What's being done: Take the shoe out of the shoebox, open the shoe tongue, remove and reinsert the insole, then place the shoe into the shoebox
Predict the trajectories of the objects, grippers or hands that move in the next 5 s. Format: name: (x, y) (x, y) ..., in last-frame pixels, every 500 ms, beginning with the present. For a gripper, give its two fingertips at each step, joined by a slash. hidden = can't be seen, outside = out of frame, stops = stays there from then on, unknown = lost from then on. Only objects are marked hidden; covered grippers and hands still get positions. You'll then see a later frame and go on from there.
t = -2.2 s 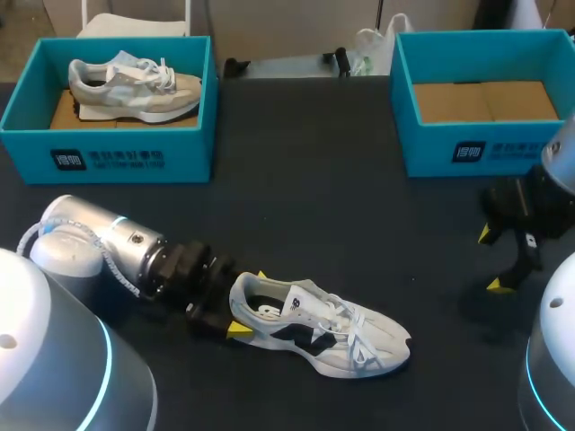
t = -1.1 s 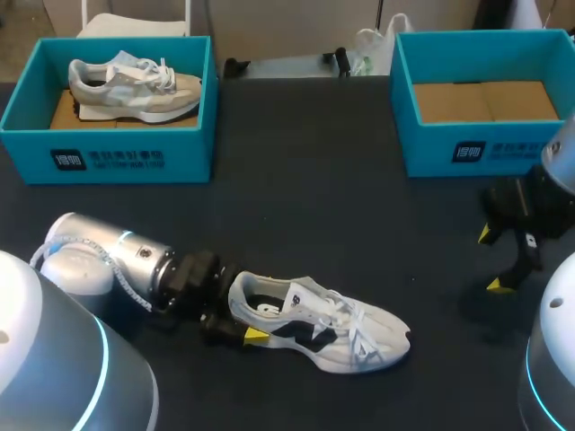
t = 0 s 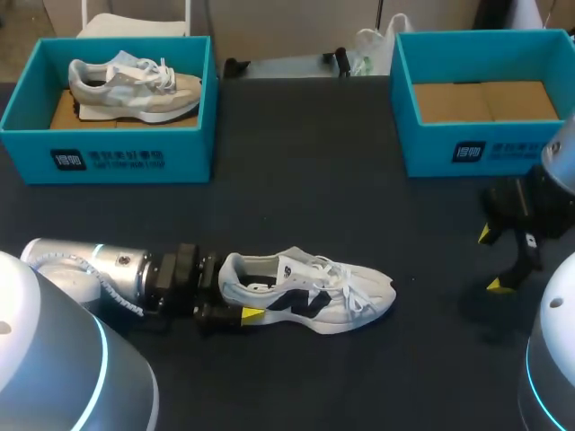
robot's right gripper: (493, 289)/(485, 247) (493, 281)/(486, 238) (461, 237)/(478, 195) (432, 232)/(468, 196) (377, 242)/(429, 211) (328, 248)/(383, 223) (303, 268)/(355, 244) (282, 259)/(329, 235) (264, 270)/(312, 249) (262, 274)/(309, 255) (268, 277)/(313, 258)

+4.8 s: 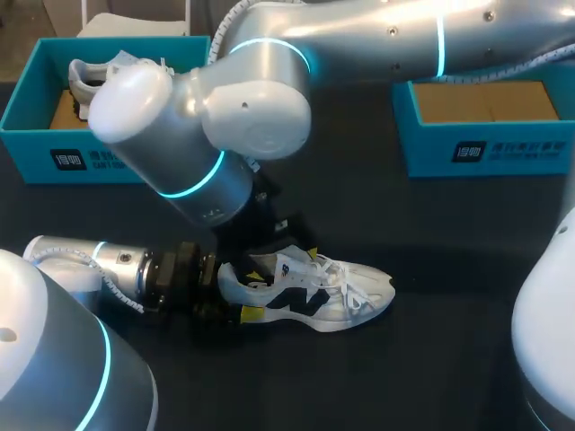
robot's right gripper: (265, 276)/(311, 258) (273, 281)/(316, 260) (284, 281)/(329, 263) (295, 278)/(341, 263) (301, 279)/(333, 271) (308, 275)/(317, 273) (326, 275)/(327, 275) (328, 273)/(330, 273) (356, 272)/(358, 272) (367, 275)/(368, 275) (372, 281)/(373, 281)

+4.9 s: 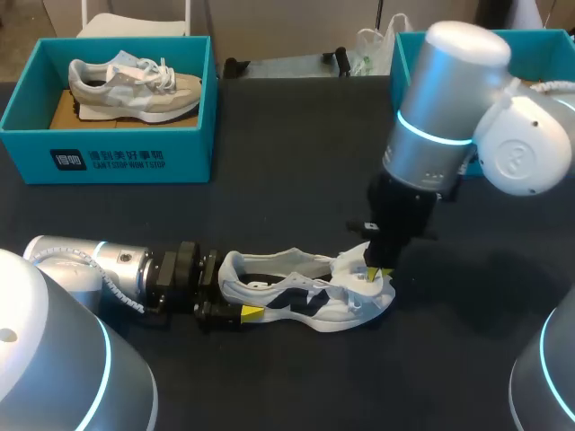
robot's right gripper: (371, 280)/(373, 280) (368, 282)/(384, 285) (374, 266)/(423, 271) (344, 232)/(398, 224) (310, 243)/(345, 221) (286, 250)/(297, 237) (282, 254)/(282, 254) (280, 259)/(280, 259) (267, 268)/(267, 268) (262, 276)/(262, 276) (267, 285)/(267, 285)

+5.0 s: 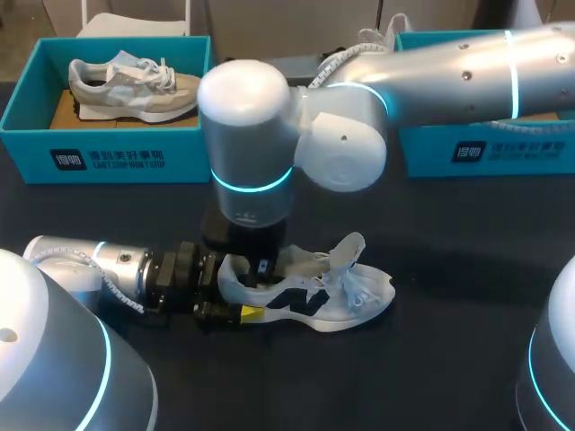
black insole: (304, 292) (304, 292) (304, 292) (304, 292) (303, 293) (303, 294) (302, 295) (299, 289) (301, 286) (300, 281) (293, 276)
robot's right gripper: (267, 285)/(267, 285) (284, 282)/(284, 282) (295, 292)/(299, 280) (299, 299)/(302, 282) (297, 306)/(300, 292) (297, 310)/(297, 307) (294, 312)/(295, 309) (287, 298)/(288, 295) (290, 292)/(290, 289) (296, 282)/(296, 279) (285, 276)/(284, 273)

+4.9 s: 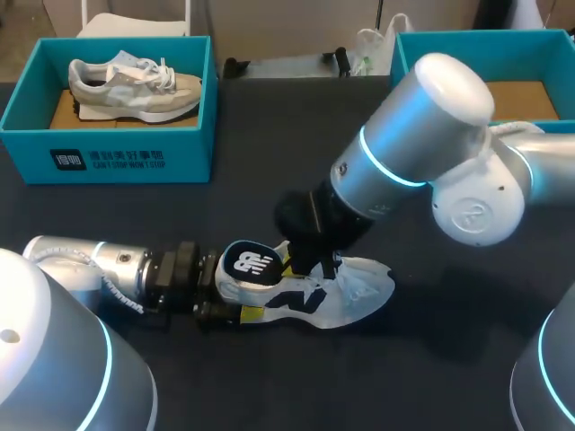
black insole: (295, 277) (284, 275) (281, 272) (278, 271) stops
robot's right gripper: (289, 276)/(288, 272) (267, 276)/(262, 260) (275, 275)/(263, 237) (270, 266)/(265, 244) (264, 252)/(264, 251) (270, 261)/(268, 244) (262, 261)/(260, 239) (265, 257)/(263, 237) (263, 256)/(262, 238) (261, 250)/(260, 241) (259, 252)/(256, 248)

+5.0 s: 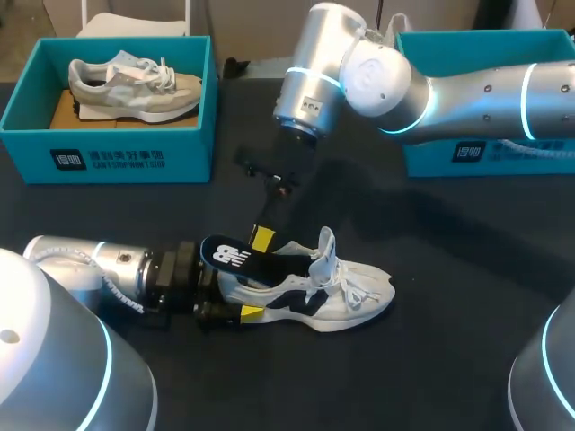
black insole: (275, 271) (275, 271) (275, 271) (276, 271) (277, 270) (277, 270) (278, 270) (270, 263) (252, 252) (230, 234) (208, 215)
robot's right gripper: (259, 252)/(256, 248) (256, 256)/(251, 256) (255, 259)/(249, 258) (259, 263)/(253, 262) (256, 269)/(251, 268) (260, 272)/(256, 271) (258, 272)/(255, 272) (251, 267)/(251, 266) (234, 253)/(233, 253) (207, 246)/(206, 245) (189, 213)/(188, 213)

